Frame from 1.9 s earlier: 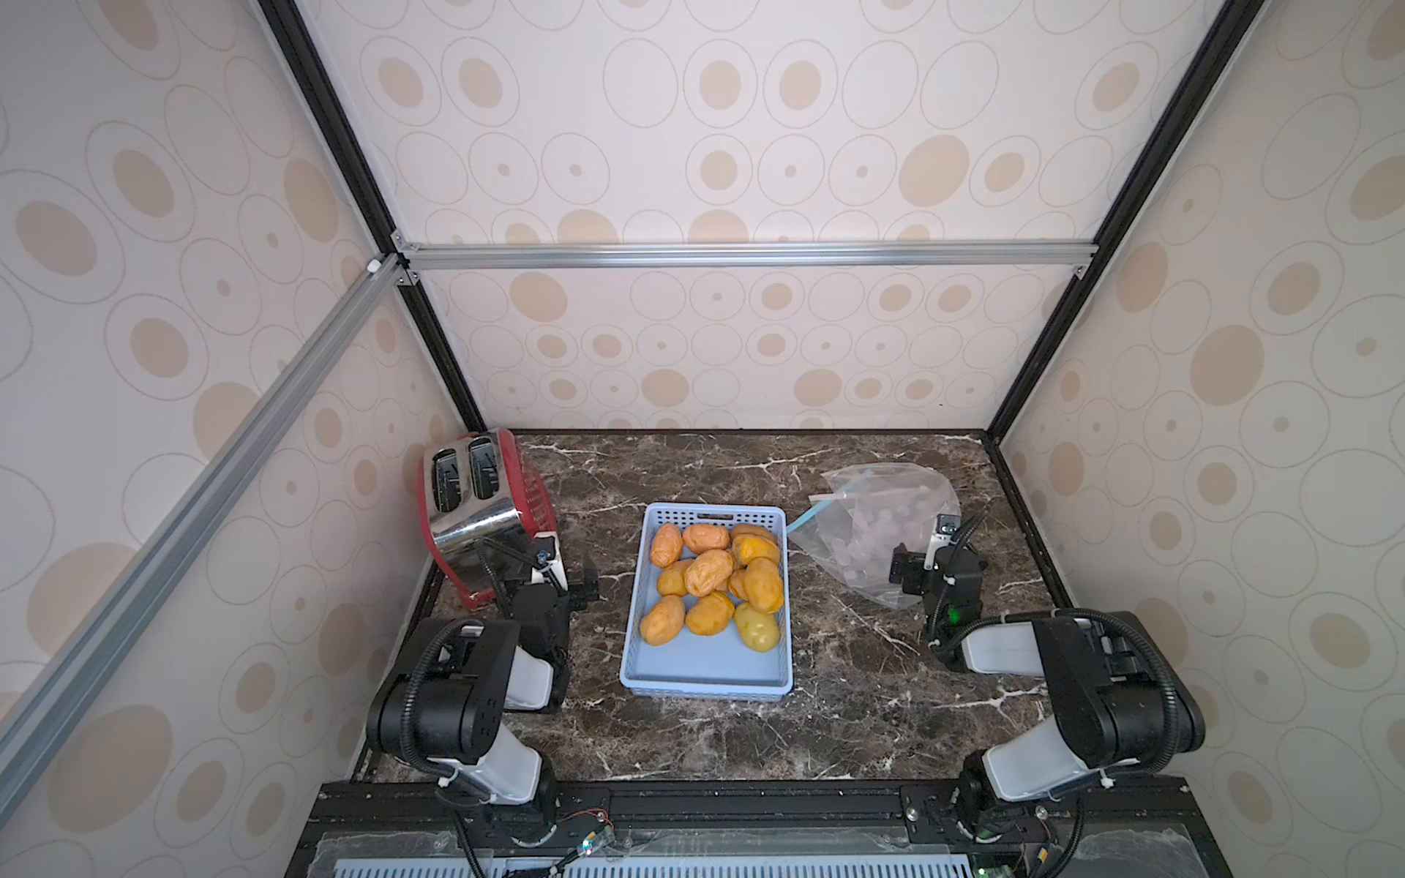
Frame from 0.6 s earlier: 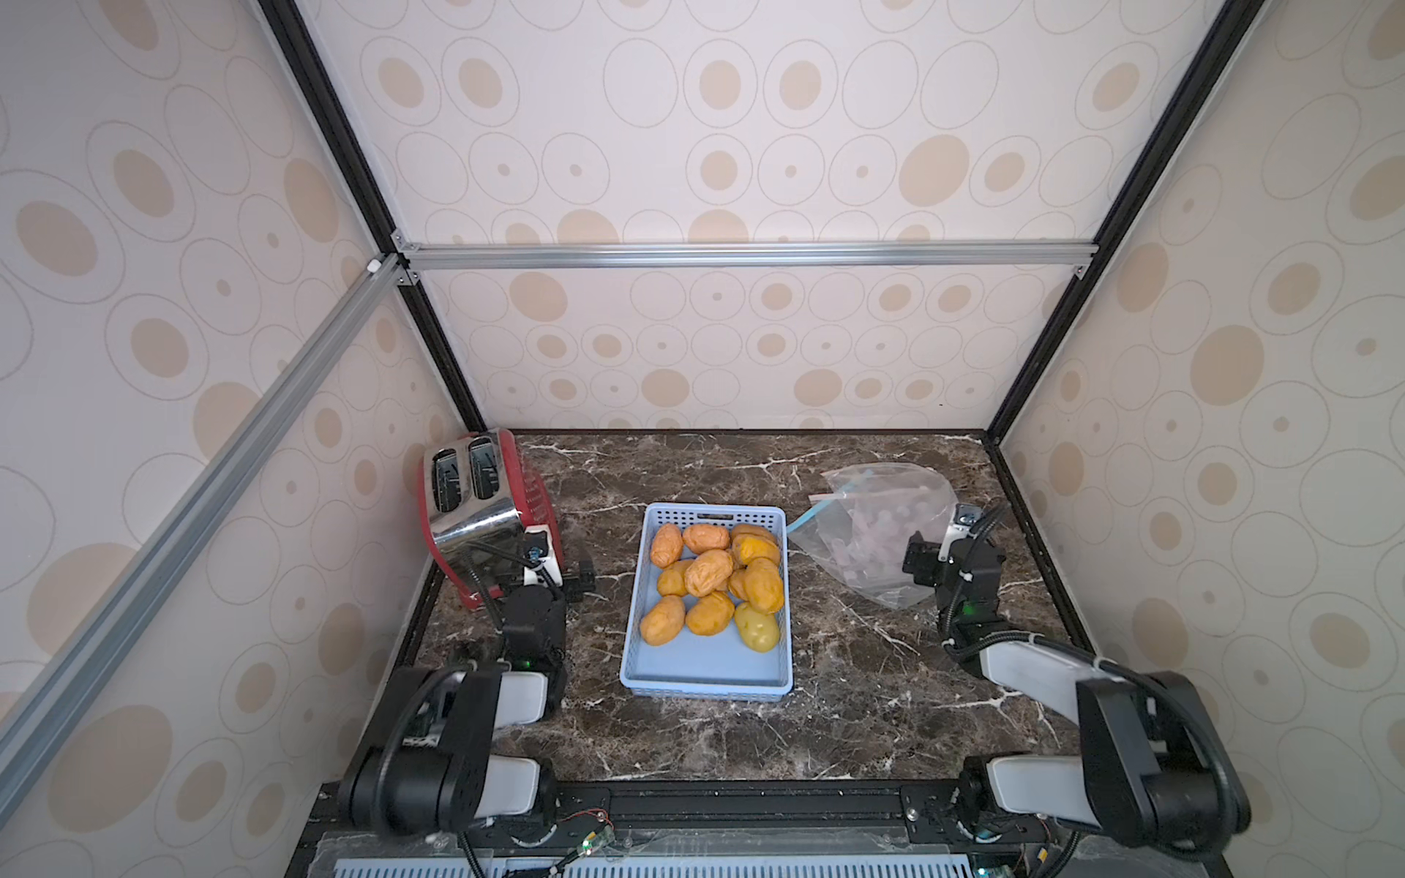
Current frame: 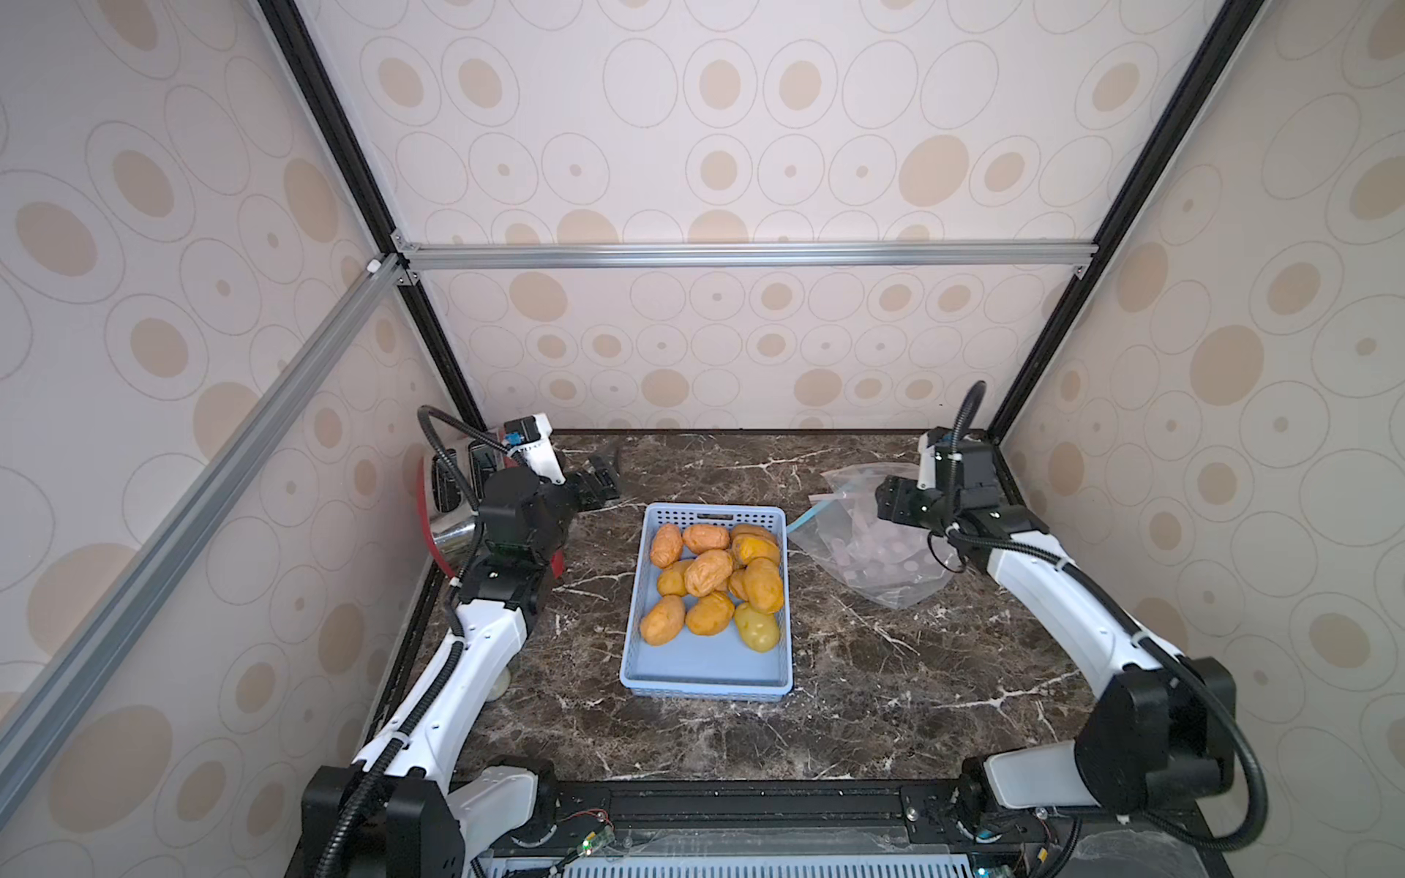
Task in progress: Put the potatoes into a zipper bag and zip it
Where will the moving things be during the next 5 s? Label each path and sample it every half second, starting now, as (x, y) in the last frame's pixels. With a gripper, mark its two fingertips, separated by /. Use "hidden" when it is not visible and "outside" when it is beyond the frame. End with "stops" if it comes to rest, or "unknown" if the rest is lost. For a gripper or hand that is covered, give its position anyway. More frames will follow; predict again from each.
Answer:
clear bag with pink zipper: (887, 533) (887, 533) (887, 533) (885, 538) (876, 559) (853, 595) (856, 607) (856, 623) (856, 613) (856, 565) (867, 541)
robot's left gripper: (570, 456)/(621, 445) (587, 547)/(637, 543) (580, 563)/(631, 559) (578, 563)/(629, 559) (589, 564)/(638, 561) (658, 561)/(694, 563) (739, 593)/(771, 597) (799, 595)/(817, 598) (818, 591)/(819, 591) (811, 531)/(812, 532) (813, 539)/(814, 540)
robot's right gripper: (874, 492)/(914, 499) (826, 478)/(864, 478) (832, 483)/(864, 479) (843, 500)/(845, 499) (829, 505)/(830, 504) (800, 605)/(802, 603) (809, 624)/(810, 622) (811, 636)/(812, 634) (806, 641)/(819, 621) (826, 561)/(859, 557) (814, 506)/(844, 517)

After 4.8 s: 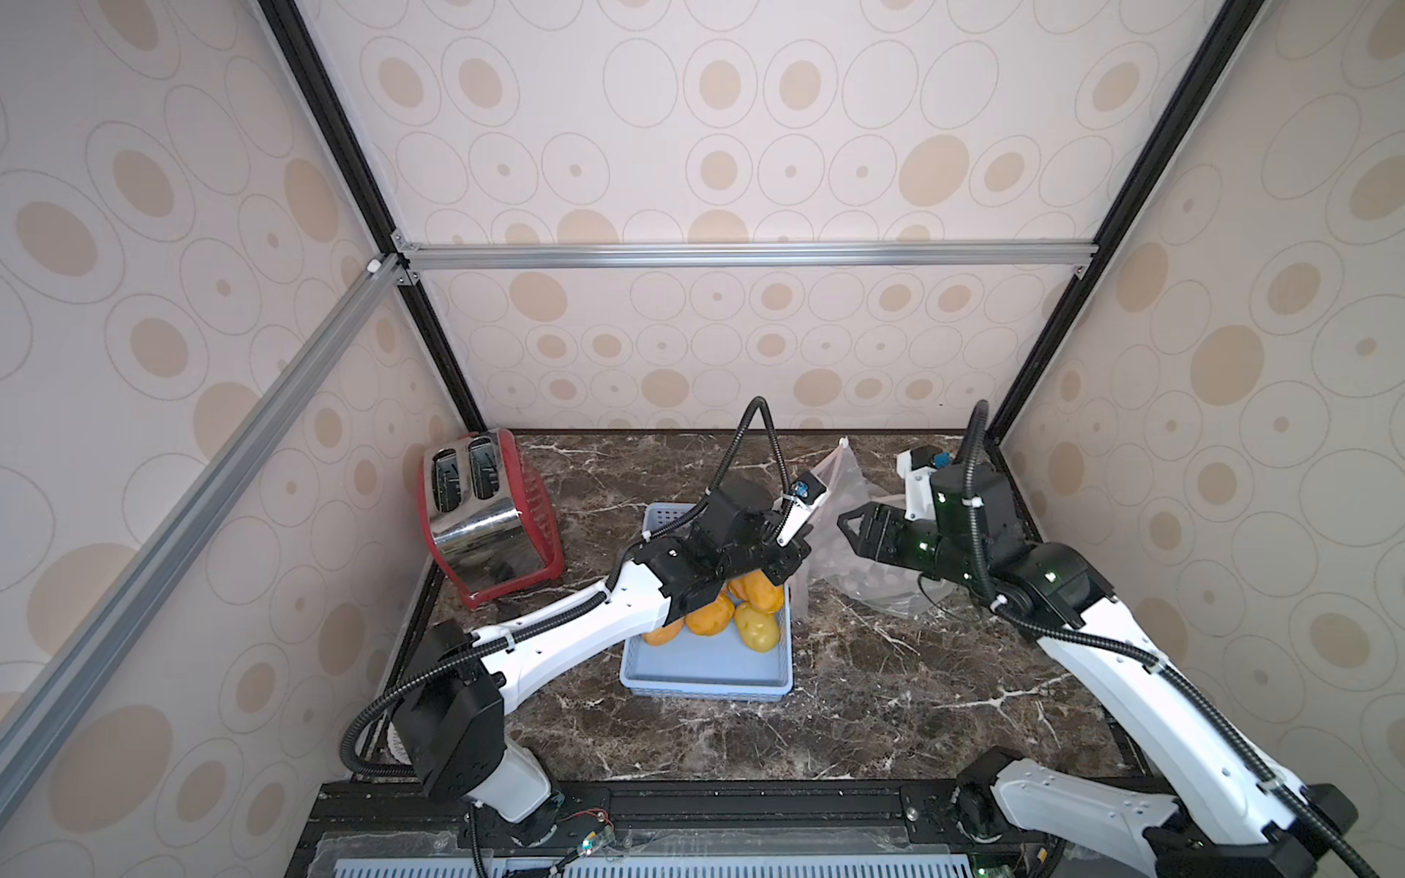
clear bag with pink zipper: (856, 536) (882, 549) (882, 544) (878, 540) (873, 544) (870, 545) (871, 546) (866, 546) (861, 551) (865, 554) (885, 560)
robot's left gripper: (810, 529)/(811, 530) (814, 541)/(815, 542) (804, 533)/(823, 557) (792, 504)/(842, 536) (828, 530)/(845, 538) (803, 537)/(835, 552) (798, 557)/(820, 568) (803, 544)/(816, 549) (806, 537)/(807, 537) (799, 541)/(800, 541) (795, 527)/(834, 539)
robot's right gripper: (839, 519)/(870, 527) (798, 509)/(826, 522) (813, 518)/(815, 519) (824, 531)/(826, 531) (828, 542)/(829, 542) (823, 547)/(825, 547) (819, 546)/(820, 546) (818, 550)/(820, 549) (839, 561)/(841, 561) (882, 557)/(884, 557) (897, 550)/(899, 549)

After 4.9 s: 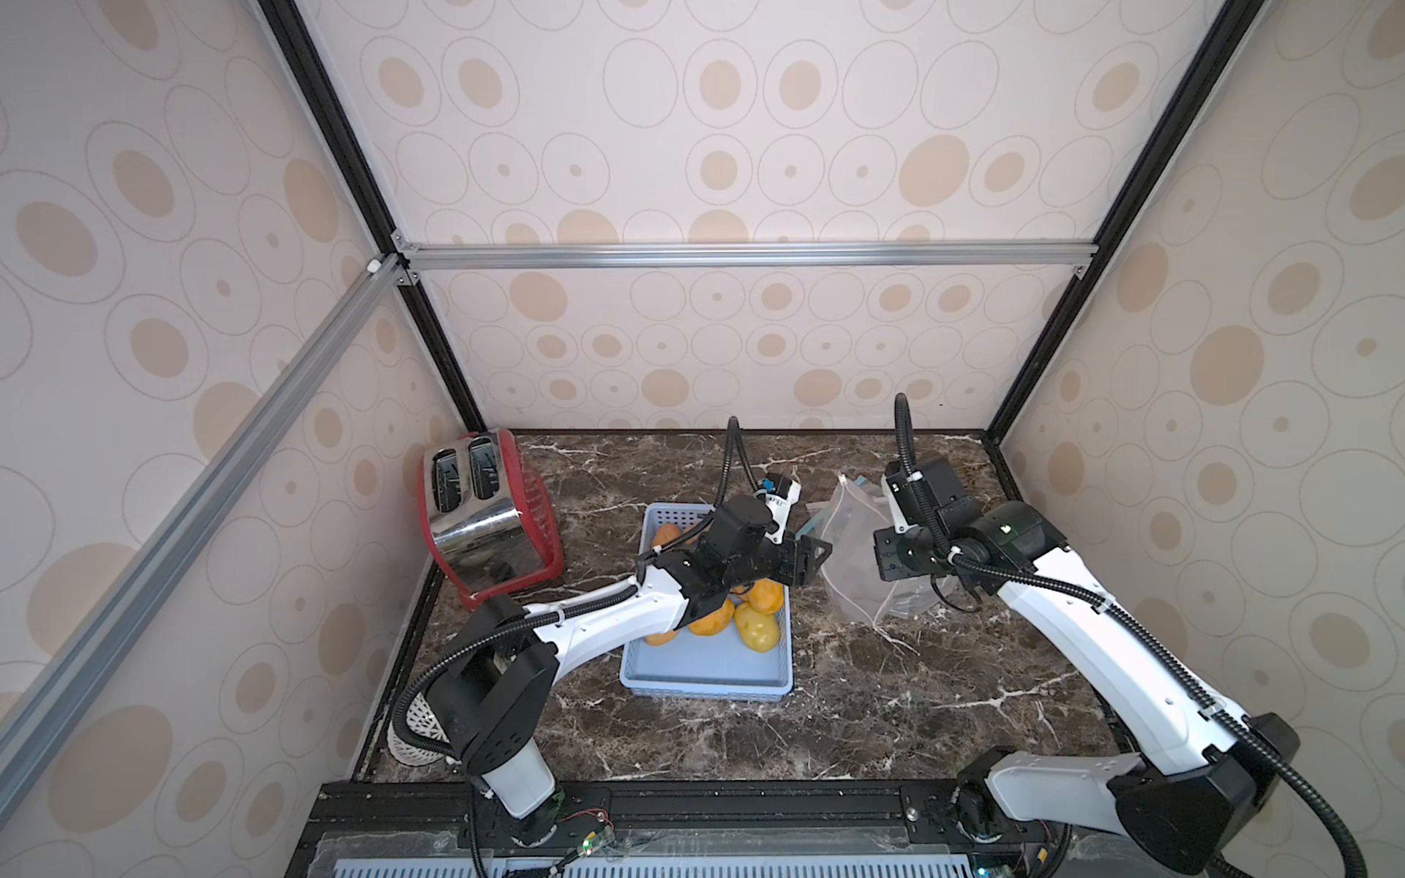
clear bag with pink zipper: (882, 560) (895, 563) (902, 567) (887, 572) (875, 575) (869, 576) (866, 584) (858, 593) (854, 597) (847, 599) (840, 598)
large yellow potato: (762, 584) (762, 584) (762, 584) (764, 585) (770, 582) (790, 565) (806, 569) (809, 570) (808, 578) (832, 601) (836, 605)
robot's left gripper: (794, 535)/(828, 545) (758, 499)/(806, 514) (732, 557)/(781, 570) (741, 575)/(783, 581) (753, 575)/(778, 578) (781, 546)/(803, 551) (795, 559)/(815, 560) (799, 561)/(820, 561) (795, 561)/(819, 561) (787, 560)/(818, 562) (740, 541)/(777, 548)
robot's right gripper: (892, 550)/(895, 550) (948, 546)/(950, 546) (893, 569)/(896, 568) (851, 575)/(853, 575) (844, 579)/(846, 578) (835, 578)/(837, 577) (829, 581)/(831, 581) (817, 578)/(819, 578) (812, 576)/(814, 577) (810, 581)/(811, 581) (819, 569)/(821, 568)

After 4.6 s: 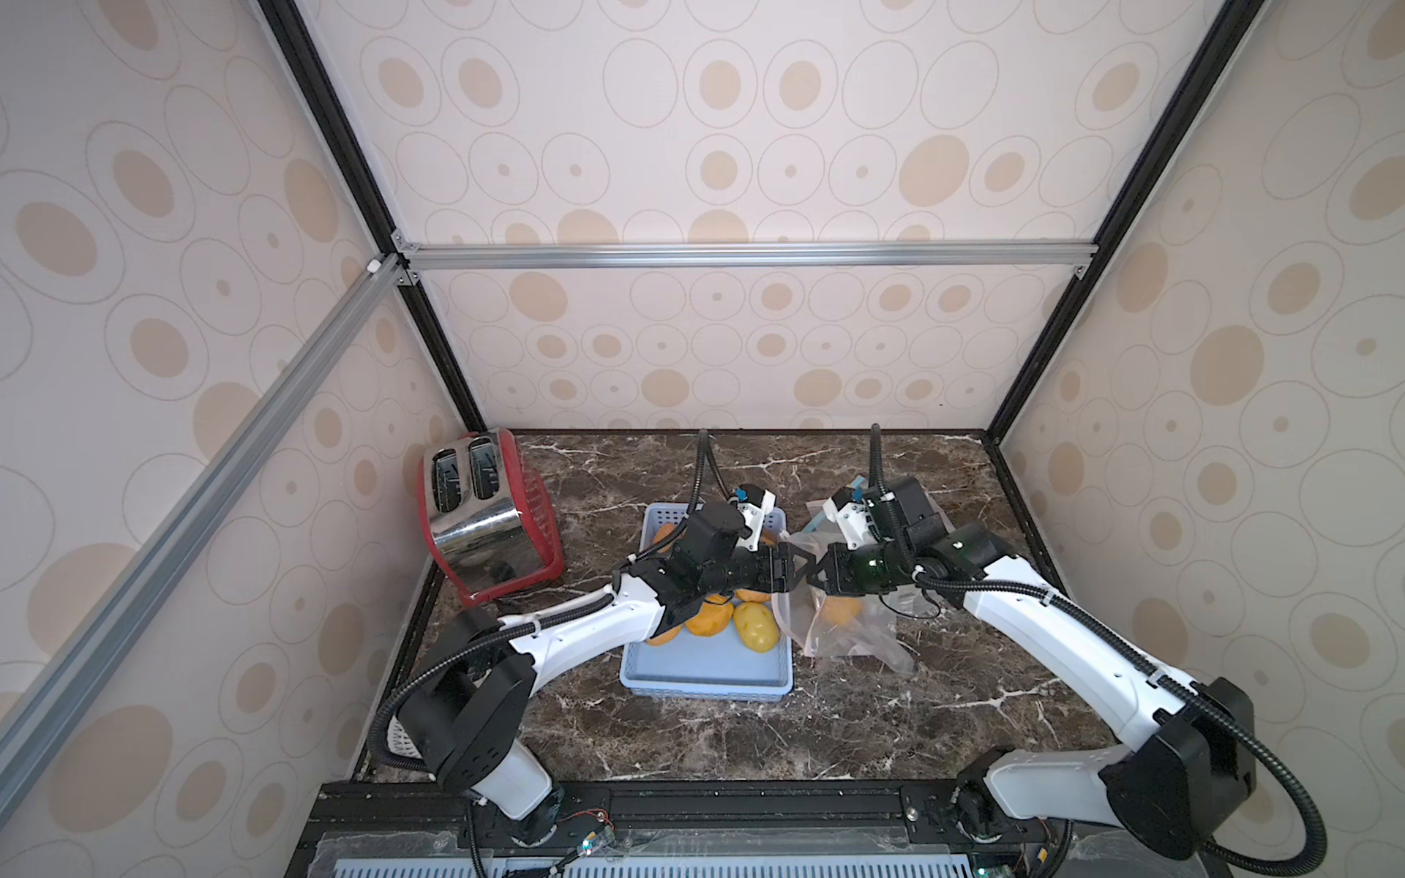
pale orange potato: hidden hidden hidden hidden hidden (707, 571) hidden (718, 553) (774, 553) (800, 569) (812, 577)
robot's left gripper: (783, 558)/(814, 561) (726, 545)/(764, 551) (686, 558)/(734, 567) (684, 559)/(732, 570) (692, 550)/(740, 567) (690, 554)/(737, 568) (689, 566)/(727, 575) (695, 558)/(722, 563) (755, 545)/(775, 550) (785, 573)/(802, 578) (793, 564)/(814, 569)

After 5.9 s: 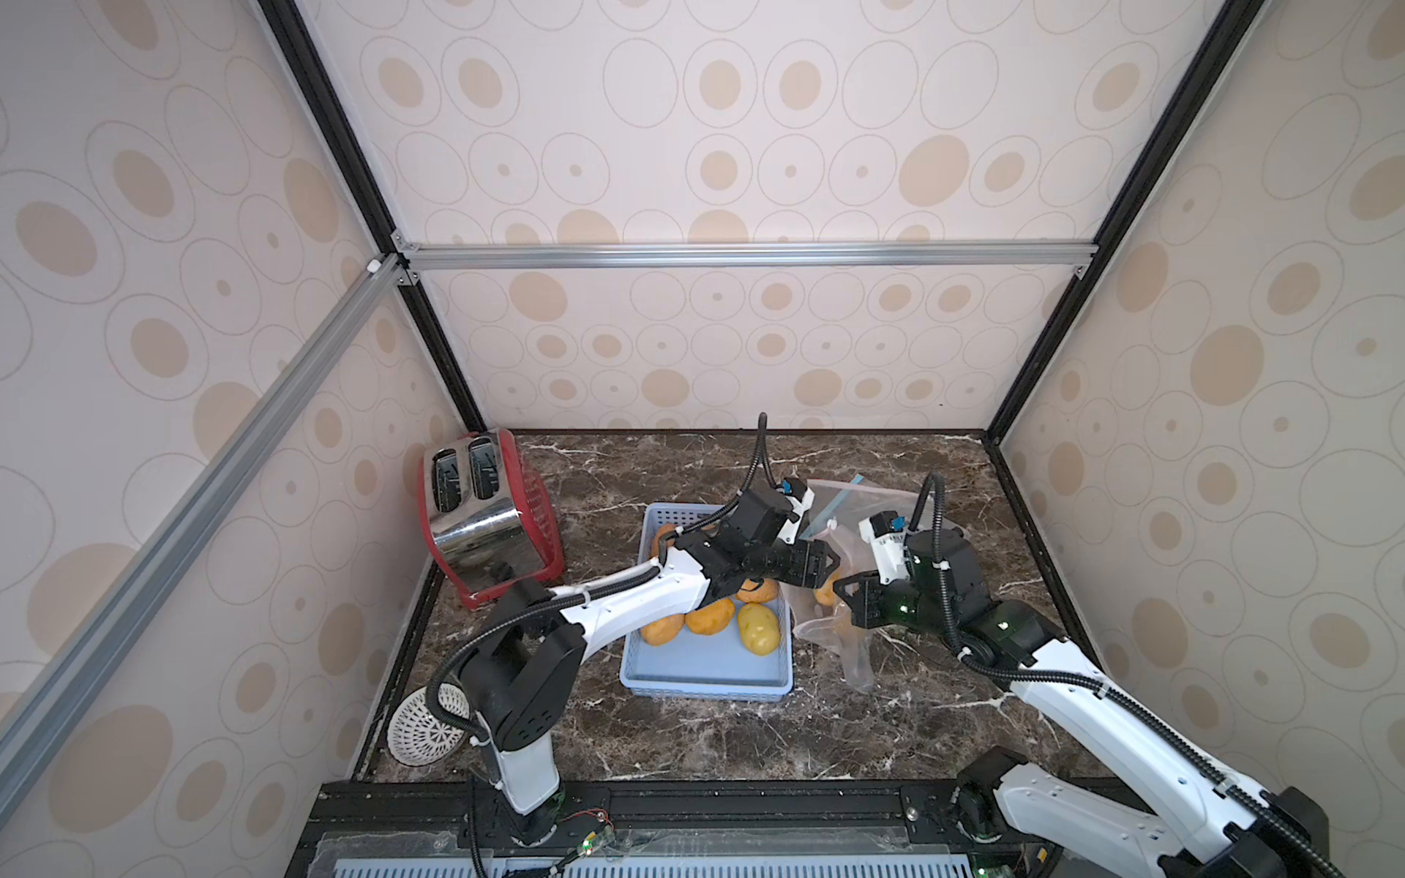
golden yellow potato: (709, 612) hidden hidden (709, 612) hidden hidden hidden (716, 585) (771, 565) (811, 576) (817, 601)
robot's left gripper: (801, 552)/(838, 561) (752, 545)/(794, 559) (720, 609)/(759, 623) (693, 598)/(738, 610) (694, 606)/(736, 618) (698, 612)/(729, 621) (698, 609)/(721, 614) (701, 587)/(723, 592) (770, 560)/(788, 565) (808, 579)/(825, 584) (807, 602)/(827, 609)

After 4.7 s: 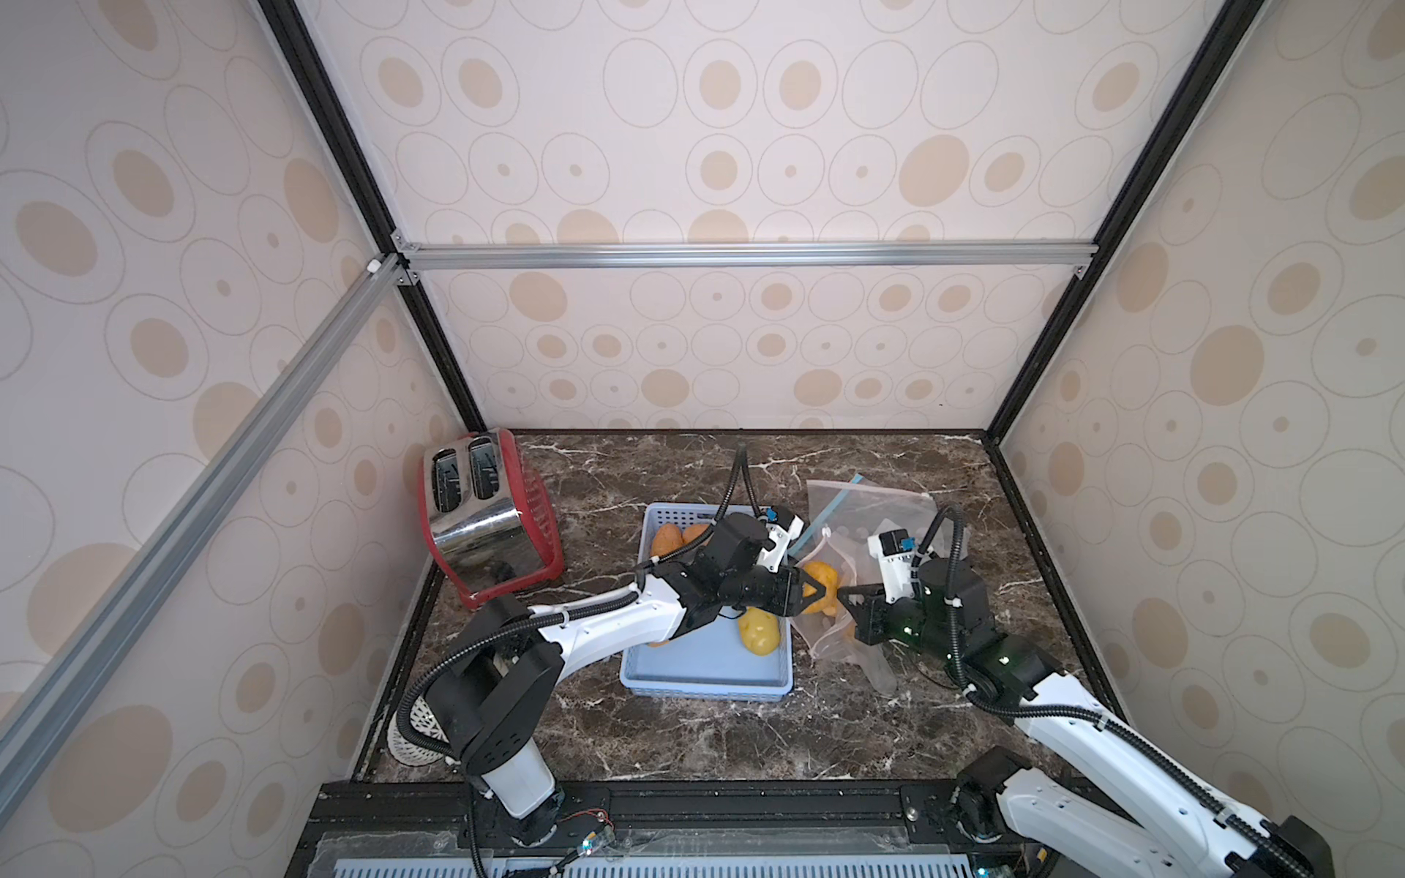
golden yellow potato: (817, 586) (818, 606) (827, 620) stops
orange-yellow potato: (661, 619) hidden hidden hidden hidden hidden hidden hidden hidden (722, 626) hidden
robot's left gripper: (805, 587)/(823, 592) (803, 609)/(825, 618) (807, 614)/(835, 629) (812, 617)/(827, 626) (784, 579)/(812, 593) (688, 580)/(727, 591) (646, 599)/(692, 610) (649, 611)/(693, 621) (676, 630)/(713, 638) (709, 635)/(746, 646) (701, 627)/(743, 636)

